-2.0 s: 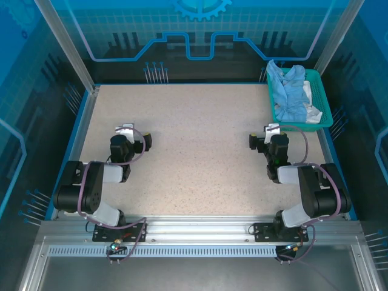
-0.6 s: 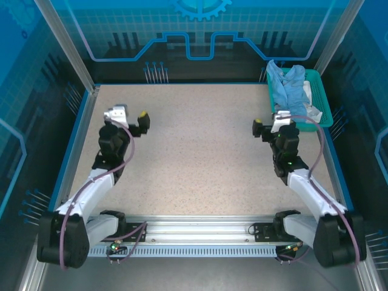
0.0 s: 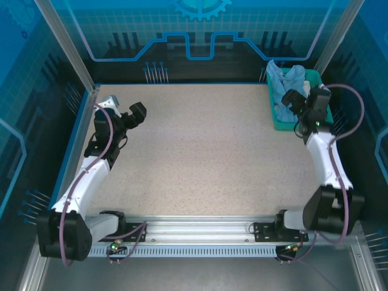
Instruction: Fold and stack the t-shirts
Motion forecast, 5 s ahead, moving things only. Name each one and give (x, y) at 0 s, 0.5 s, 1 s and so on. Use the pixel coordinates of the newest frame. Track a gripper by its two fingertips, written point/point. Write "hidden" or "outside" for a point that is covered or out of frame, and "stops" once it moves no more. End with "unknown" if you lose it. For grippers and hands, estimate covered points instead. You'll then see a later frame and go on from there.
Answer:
light blue printed t-shirt: (289, 93) (289, 93) (289, 93) (288, 95) (260, 109) (226, 125) (191, 141) (187, 151) (184, 158) (184, 157) (184, 155)
robot's left gripper: (123, 114)/(140, 105) (148, 119)/(164, 111) (152, 123)/(168, 114) (154, 124)/(170, 115) (156, 124)/(172, 116) (145, 117)/(162, 109) (133, 121)/(151, 113) (167, 168)/(183, 160) (201, 156)/(215, 150) (201, 155)/(213, 151) (201, 152)/(206, 151)
robot's right gripper: (290, 96)/(308, 110) (287, 93)/(302, 103) (283, 95)/(293, 100) (285, 101)/(285, 101) (274, 61)/(274, 61) (226, 67)/(226, 67) (205, 85)/(209, 84) (226, 137)/(240, 140) (231, 147)/(240, 151) (231, 151)/(234, 153) (231, 152)/(231, 152)

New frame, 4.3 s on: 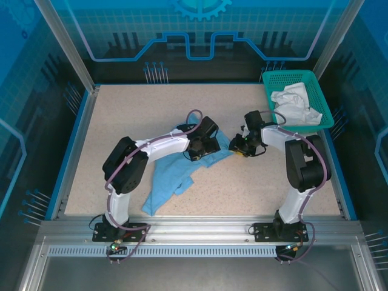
light blue printed t-shirt: (184, 158) (184, 156) (184, 153) (187, 140) (202, 81) (200, 135) (199, 168) stops
robot's left gripper: (199, 156)/(214, 150) (199, 153)/(209, 151) (202, 149)/(202, 149) (184, 79)/(184, 79) (155, 70)/(155, 70) (127, 173)/(132, 169) (159, 146)/(173, 141) (181, 148)/(194, 146) (178, 143)/(189, 144) (176, 142)/(177, 142) (133, 136)/(142, 132)
robot's right gripper: (231, 150)/(236, 153) (231, 152)/(232, 152) (231, 152)/(231, 152) (230, 94)/(230, 95) (246, 88)/(247, 88) (224, 190)/(226, 190) (220, 139)/(231, 141) (201, 136)/(203, 136) (206, 136)/(208, 137) (207, 136)/(208, 137) (211, 134)/(215, 136)

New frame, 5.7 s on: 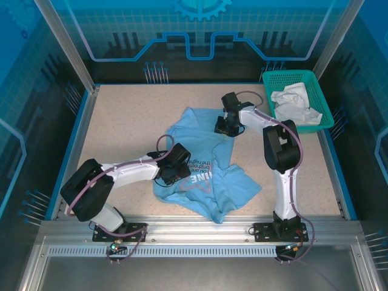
light blue printed t-shirt: (203, 166) (203, 154) (195, 145) (195, 145) (194, 145) (193, 141) stops
robot's left gripper: (174, 178)/(185, 173) (166, 151)/(175, 145) (170, 113)/(184, 107) (156, 130)/(170, 122) (167, 127)/(179, 120) (163, 117)/(176, 109) (166, 110)/(175, 103) (168, 113)/(176, 107) (171, 110)/(173, 109) (166, 110)/(179, 107) (173, 112)/(185, 112)
robot's right gripper: (217, 133)/(223, 134) (230, 140)/(235, 142) (219, 152)/(227, 155) (216, 129)/(226, 131) (213, 146)/(221, 148) (221, 135)/(230, 137) (224, 122)/(232, 122) (229, 122)/(231, 122) (230, 121)/(231, 121) (230, 123)/(235, 122) (230, 124)/(235, 124)

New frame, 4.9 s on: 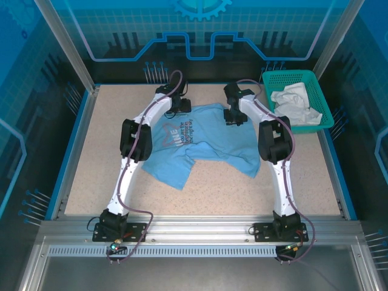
light blue printed t-shirt: (193, 140) (193, 140) (193, 140) (193, 140) (193, 137) (193, 135) (193, 135) (195, 130) (196, 126) stops
robot's left gripper: (173, 111)/(186, 110) (176, 114)/(183, 115) (177, 114)/(179, 114) (175, 110)/(176, 110) (157, 101)/(158, 100) (130, 95)/(140, 91) (152, 152)/(162, 148) (157, 128)/(167, 123) (146, 142)/(160, 134) (164, 174)/(176, 165) (166, 174)/(175, 168)
robot's right gripper: (230, 124)/(235, 124) (232, 125)/(233, 125) (233, 124)/(233, 124) (237, 115)/(237, 115) (242, 98)/(244, 99) (243, 103)/(253, 107) (239, 156)/(248, 160) (252, 157)/(260, 163) (248, 155)/(257, 161) (247, 168)/(256, 172) (250, 177)/(258, 182)

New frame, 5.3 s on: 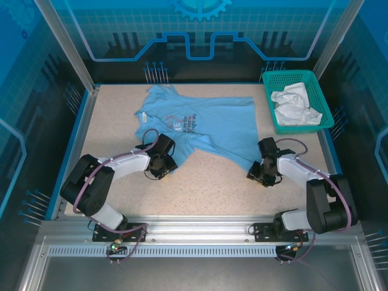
light blue printed t-shirt: (196, 126) (196, 126) (196, 126) (194, 132) (195, 141) (196, 150) (196, 148) (197, 139) (197, 138) (196, 141) (197, 147)
robot's left gripper: (166, 174)/(174, 169) (167, 174)/(170, 172) (168, 172)/(169, 172) (165, 181)/(165, 181) (146, 202)/(146, 202) (137, 201)/(137, 201) (147, 181)/(147, 181) (152, 148)/(152, 147) (149, 140)/(149, 140) (142, 173)/(142, 173) (144, 171)/(144, 170)
robot's right gripper: (250, 178)/(258, 182) (250, 171)/(257, 175) (255, 174)/(255, 174) (256, 175)/(256, 175) (265, 181)/(265, 181) (266, 185)/(267, 186) (267, 168)/(268, 168) (265, 153)/(266, 153) (261, 151)/(261, 151) (261, 180)/(262, 180) (266, 187)/(266, 187)

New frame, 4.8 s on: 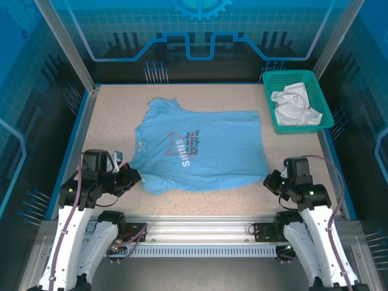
light blue printed t-shirt: (196, 149) (198, 145) (197, 138) (197, 137) (197, 137) (198, 137) (201, 139) (203, 139) (201, 144) (199, 155) (201, 159)
robot's left gripper: (141, 177)/(141, 177) (147, 156)/(148, 156) (154, 130)/(154, 130) (147, 120)/(157, 111) (155, 145)/(162, 140) (142, 163)/(149, 155) (133, 161)/(141, 152) (170, 150)/(176, 147) (156, 168)/(163, 163) (144, 186)/(152, 181) (141, 184)/(148, 178)
robot's right gripper: (266, 181)/(266, 182) (268, 176)/(268, 176) (266, 152)/(266, 152) (259, 142)/(270, 148) (246, 159)/(251, 161) (248, 162)/(256, 167) (251, 163)/(261, 171) (226, 159)/(232, 161) (208, 169)/(216, 169) (202, 185)/(211, 183) (200, 185)/(212, 182)

